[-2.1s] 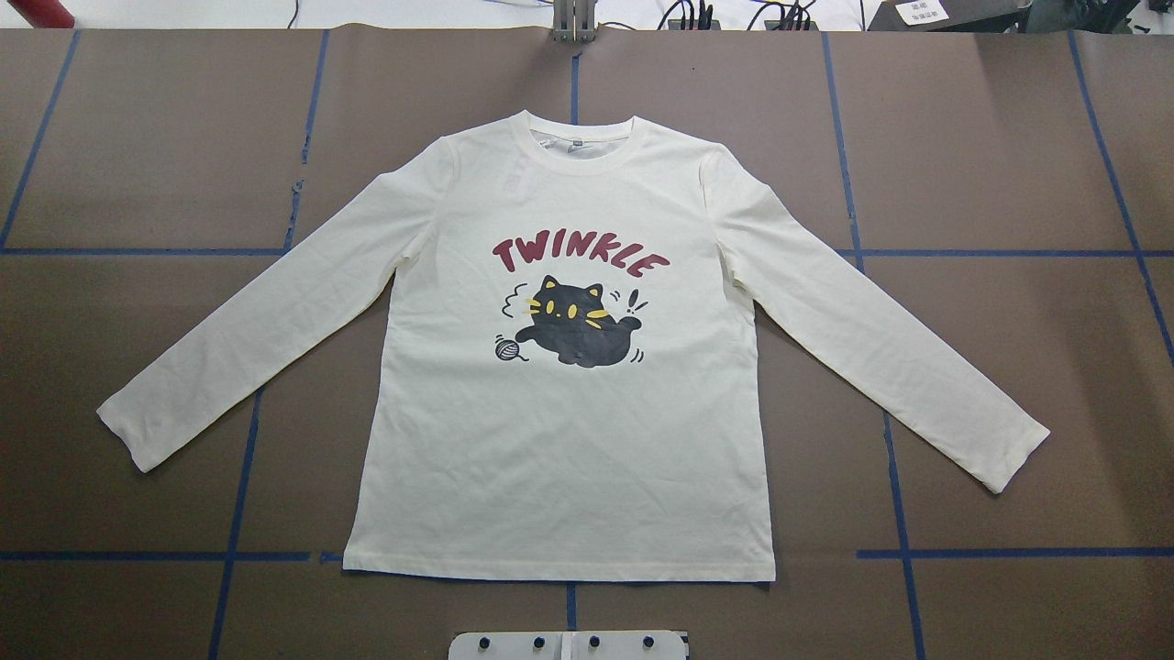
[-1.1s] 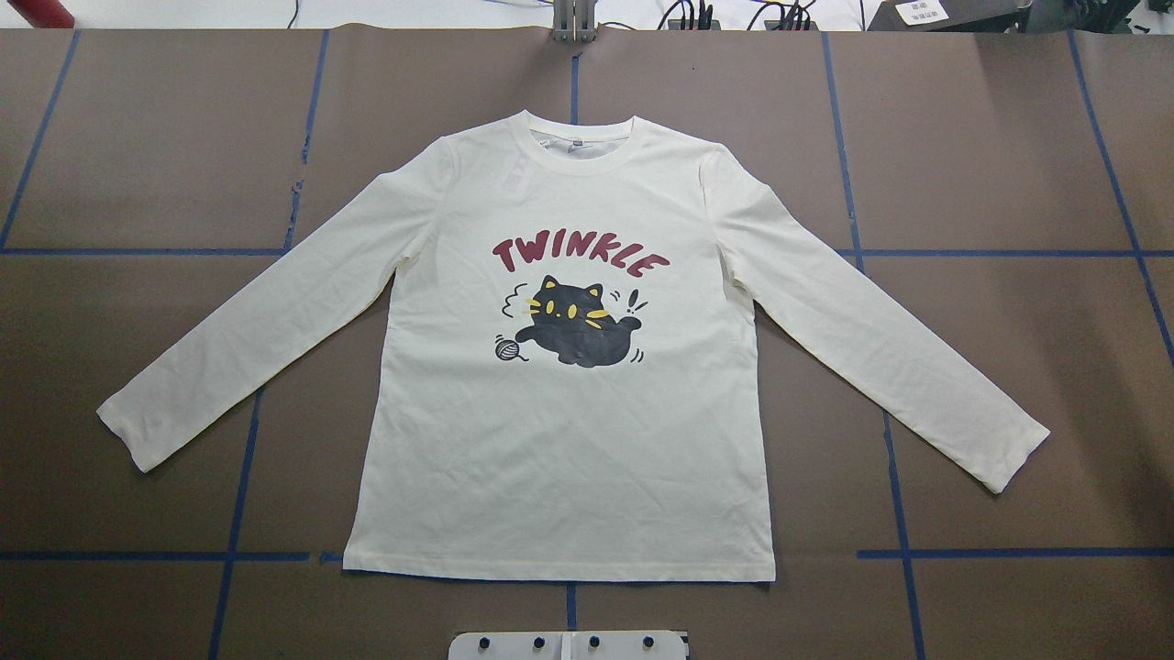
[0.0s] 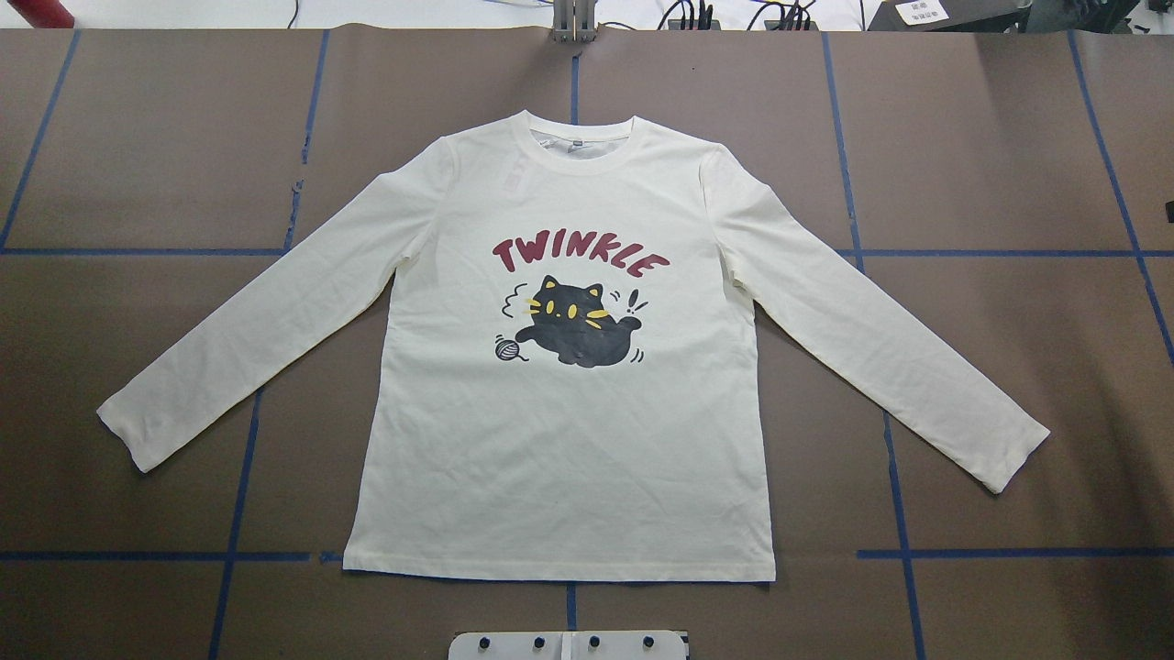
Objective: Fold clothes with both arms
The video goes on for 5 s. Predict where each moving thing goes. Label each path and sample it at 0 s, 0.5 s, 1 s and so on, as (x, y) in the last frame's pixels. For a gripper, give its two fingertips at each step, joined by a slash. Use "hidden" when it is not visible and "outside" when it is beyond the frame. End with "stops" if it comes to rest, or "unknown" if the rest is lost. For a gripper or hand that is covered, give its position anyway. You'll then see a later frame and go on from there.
white long-sleeve cat shirt: (569, 348) (569, 348) (569, 348) (569, 348) (569, 348) (569, 348) (568, 348) (566, 348) (563, 348) (553, 348) (539, 346)
robot's right gripper: (1168, 218)/outside (1065, 316)/(1114, 321) (1053, 395)/(1094, 397) (1041, 428)/(1078, 427) (1024, 428)/(1058, 427) (1016, 427)/(1048, 427) (1014, 431)/(1044, 430) (1022, 427)/(1023, 427) (1006, 393)/(1006, 393) (904, 272)/(905, 272) (774, 144)/(775, 144)

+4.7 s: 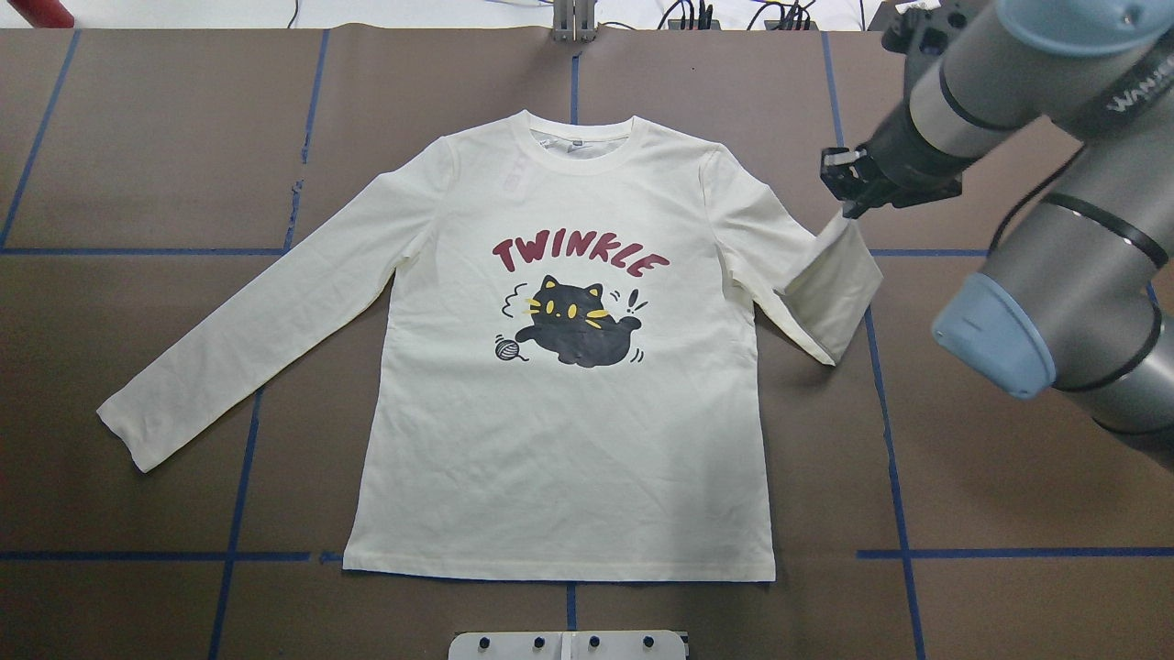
white long-sleeve cat shirt: (547, 346) (533, 347) (526, 348) stops
robot's left gripper: outside outside outside outside outside outside outside outside outside/(20, 322) (79, 355)/(123, 402) (126, 408)/(167, 457)
robot's right gripper: (844, 209)/(845, 209) (699, 85)/(700, 85) (511, 118)/(512, 118) (437, 194)/(438, 194) (403, 194)/(423, 197) (374, 139)/(449, 153) (447, 74)/(528, 85) (631, 55)/(710, 54) (834, 72)/(908, 56) (967, 105)/(1041, 90) (995, 127)/(1069, 112)

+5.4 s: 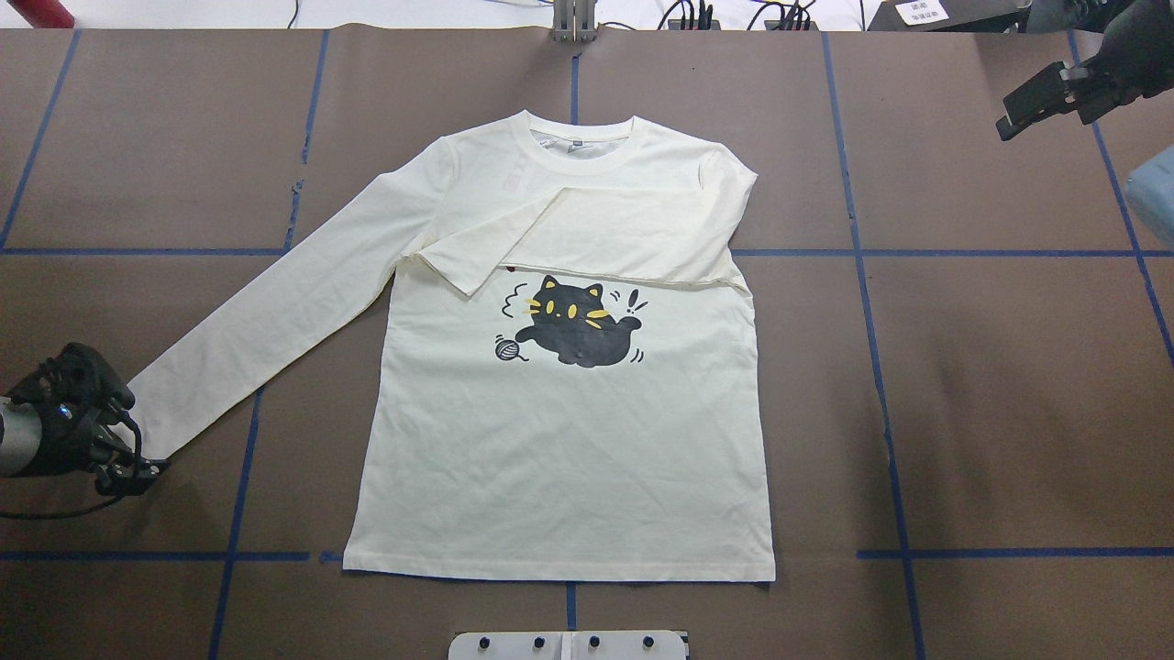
white long-sleeve cat shirt: (523, 350) (523, 350) (523, 350) (525, 350) (530, 347) (540, 344) (553, 342) (564, 345) stops
robot's left gripper: (125, 418)/(165, 466) (129, 423)/(164, 465) (132, 427)/(165, 468) (148, 438)/(155, 447) (148, 401)/(149, 402) (161, 234)/(162, 235) (263, 95)/(265, 96) (491, 63)/(493, 64) (649, 160)/(650, 160) (666, 190)/(680, 195) (648, 197)/(718, 216)
robot's right gripper: (1002, 134)/(1076, 119) (1005, 137)/(1079, 122) (1007, 140)/(1082, 125) (1006, 139)/(1081, 124) (1010, 144)/(1085, 128) (1031, 152)/(1106, 136) (1039, 151)/(1114, 135) (1039, 149)/(1115, 133) (1040, 150)/(1116, 134) (1039, 150)/(1115, 134) (1028, 148)/(1103, 132)

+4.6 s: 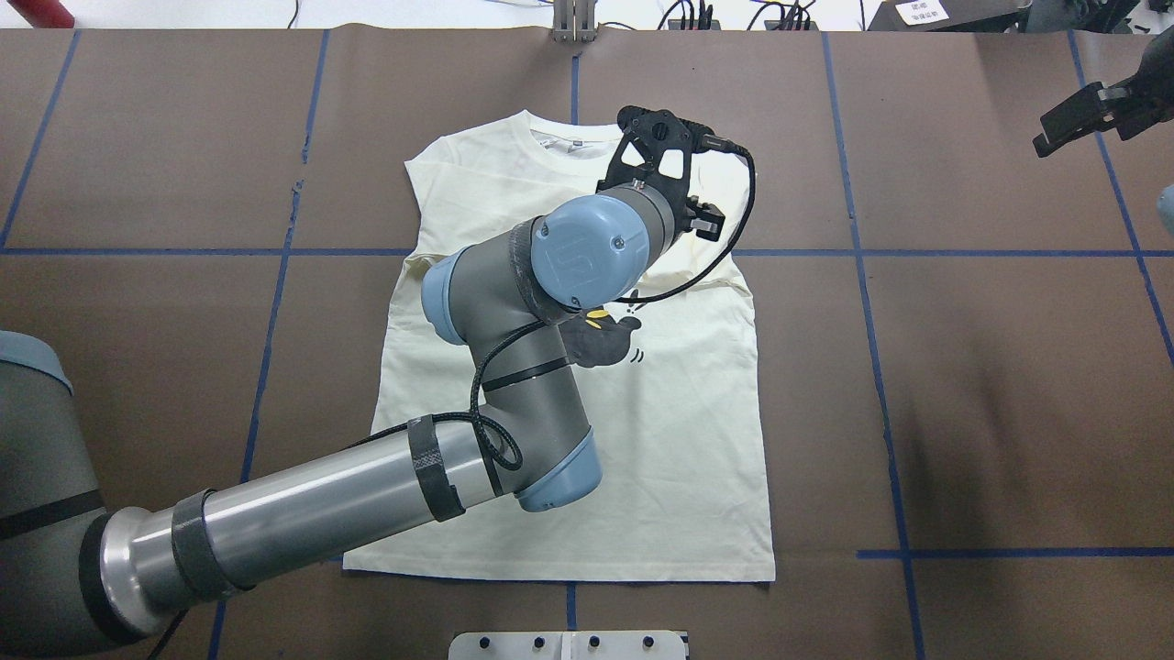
robot's left gripper: (663, 193)/(690, 201) (642, 194)/(713, 212) (512, 139)/(577, 166) (334, 65)/(393, 102) (221, 37)/(276, 80) (212, 39)/(266, 82) stops
robot's right gripper: (1039, 150)/(1115, 134) (1018, 148)/(1092, 133) (887, 162)/(957, 148) (756, 197)/(826, 174) (665, 224)/(723, 196) (623, 256)/(671, 226) (628, 266)/(664, 239) (641, 273)/(672, 249) (642, 269)/(661, 254) (653, 251)/(653, 251) (697, 226)/(697, 226)

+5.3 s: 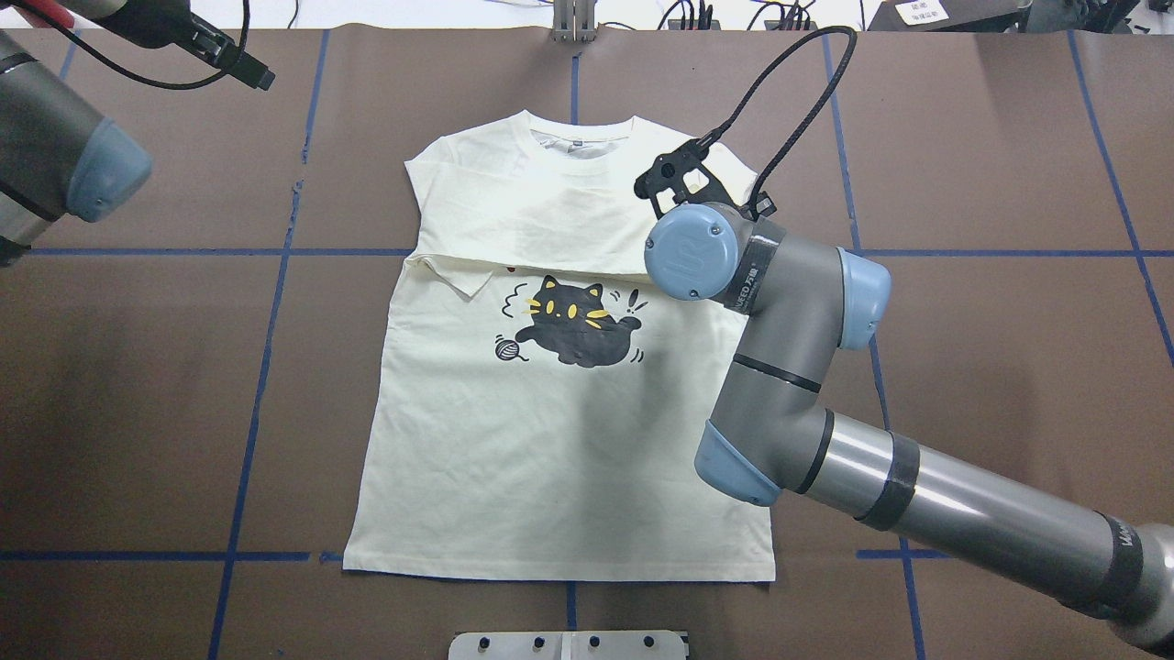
robot's left gripper: (212, 42)/(269, 82) (212, 42)/(270, 81) (213, 41)/(272, 79) (200, 91)/(261, 124) (227, 214)/(293, 231) (279, 360)/(348, 371) (317, 499)/(379, 496) (339, 550)/(377, 543) stops
robot's right gripper: (730, 227)/(730, 227) (760, 223)/(761, 222) (739, 223)/(786, 202) (698, 224)/(772, 216) (700, 299)/(773, 310) (720, 417)/(789, 436) (709, 472)/(777, 496) stops

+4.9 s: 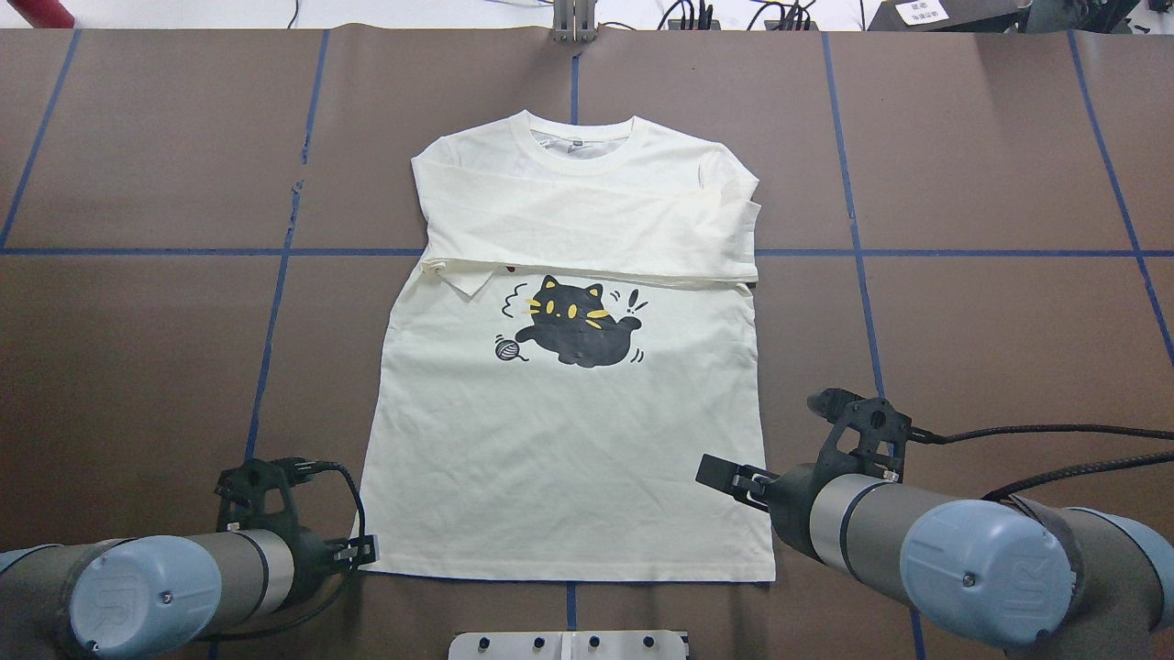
robot's left gripper: (336, 553)/(372, 546) (338, 558)/(373, 551) (348, 563)/(371, 559) (364, 561)/(365, 561) (378, 560)/(379, 559) (381, 559)/(381, 559) (383, 559)/(384, 559) (385, 559)/(386, 559) (385, 559)/(386, 559) (387, 559)/(388, 558) (392, 579)/(393, 579)
robot's right gripper: (706, 470)/(776, 495) (707, 470)/(776, 495) (707, 469)/(776, 494) (708, 477)/(777, 503) (733, 528)/(792, 550) (741, 545)/(796, 564) (742, 555)/(791, 571) (743, 559)/(788, 574) (744, 561)/(785, 575) (754, 565)/(756, 566) (766, 547)/(768, 548)

